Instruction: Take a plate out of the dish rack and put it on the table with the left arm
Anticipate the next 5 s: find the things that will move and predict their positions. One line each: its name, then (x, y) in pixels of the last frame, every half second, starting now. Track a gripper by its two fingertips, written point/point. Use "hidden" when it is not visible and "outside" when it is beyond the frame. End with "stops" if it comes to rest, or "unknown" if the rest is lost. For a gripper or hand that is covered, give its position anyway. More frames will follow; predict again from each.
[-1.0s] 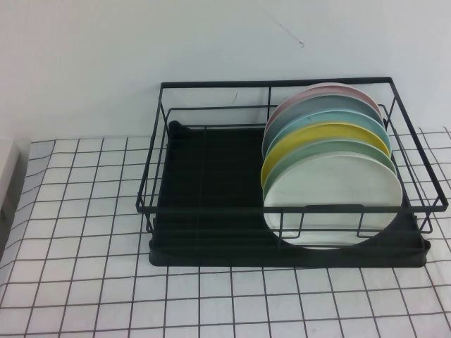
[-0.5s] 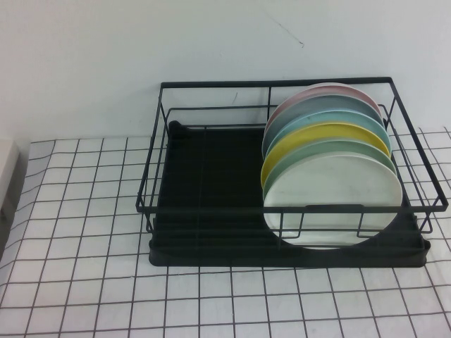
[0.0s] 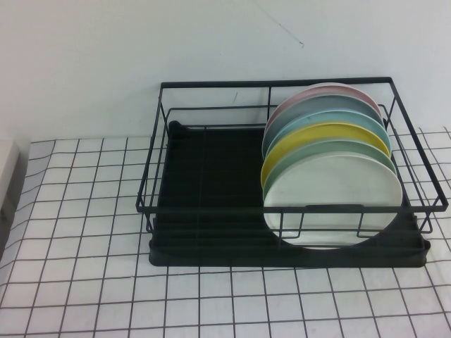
white plate: (333, 200) (333, 200) (333, 200) (333, 200) (333, 200) (333, 200) (333, 200) (332, 200) (331, 198) (322, 233) (310, 277)
robot's left gripper: outside outside outside outside (41, 255)/(41, 255) (174, 143)/(174, 143) (316, 143)/(324, 158) (330, 153)/(339, 176) (329, 166)/(332, 171) (364, 116)/(367, 123) (346, 151)/(353, 156)

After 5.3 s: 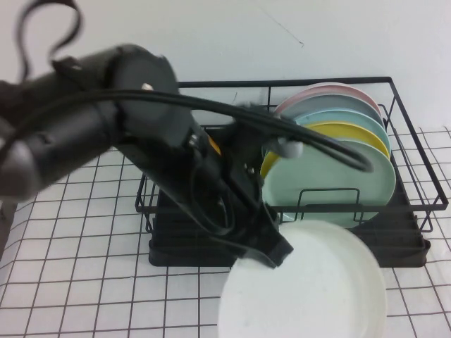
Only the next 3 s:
white plate: (302, 303) (312, 321) (310, 337) stops
robot's left gripper: (302, 256)/(309, 260) (311, 288)/(317, 291) (293, 279)/(314, 297) (315, 231)/(317, 233) (325, 200)/(325, 201) (250, 276)/(250, 276) (98, 280)/(98, 280)

